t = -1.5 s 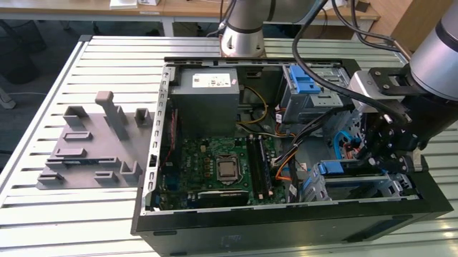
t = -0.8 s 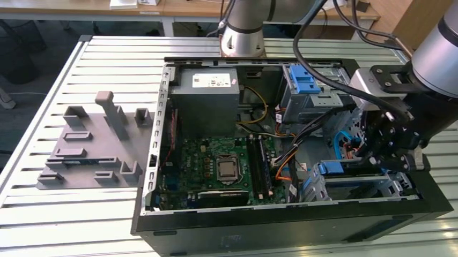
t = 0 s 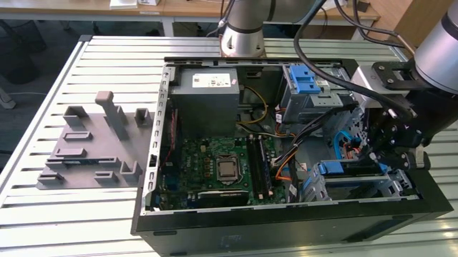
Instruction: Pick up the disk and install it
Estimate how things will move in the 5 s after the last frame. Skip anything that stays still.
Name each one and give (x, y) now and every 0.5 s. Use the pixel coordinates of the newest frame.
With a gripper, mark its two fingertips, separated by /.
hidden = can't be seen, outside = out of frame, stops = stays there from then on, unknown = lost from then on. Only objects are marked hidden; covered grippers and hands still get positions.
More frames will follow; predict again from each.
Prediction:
gripper: (363, 158)/(363, 159) (363, 158)/(363, 159) (363, 158)/(363, 159) (363, 158)/(363, 158) (364, 157)/(365, 157) (366, 155)/(366, 156) (367, 154)/(367, 154) (367, 153)/(367, 153) (361, 153)/(361, 153) (360, 150)/(360, 150) (360, 147)/(360, 148)

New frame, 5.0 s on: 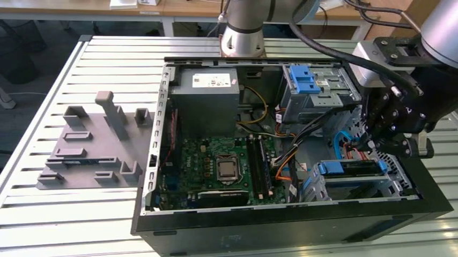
gripper: (360, 147)/(360, 148) (360, 146)/(360, 146) (359, 144)/(359, 145) (358, 142)/(358, 143) (355, 136)/(358, 143) (353, 132)/(358, 144) (352, 134)/(356, 145) (351, 135)/(355, 147) (350, 137)/(355, 149) (351, 141)/(354, 148) (351, 142)/(354, 149)

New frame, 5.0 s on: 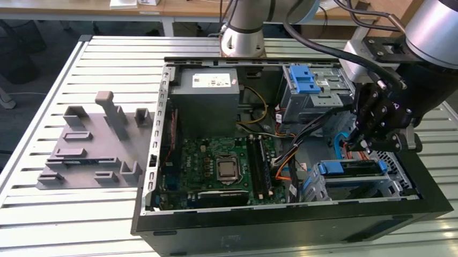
gripper: (351, 142)/(354, 149) (351, 142)/(354, 149) (351, 143)/(353, 148) (351, 145)/(352, 148) (352, 146)/(353, 150) (352, 147)/(353, 151) (353, 151)/(354, 155) (353, 153)/(354, 156) (353, 155)/(354, 158) stops

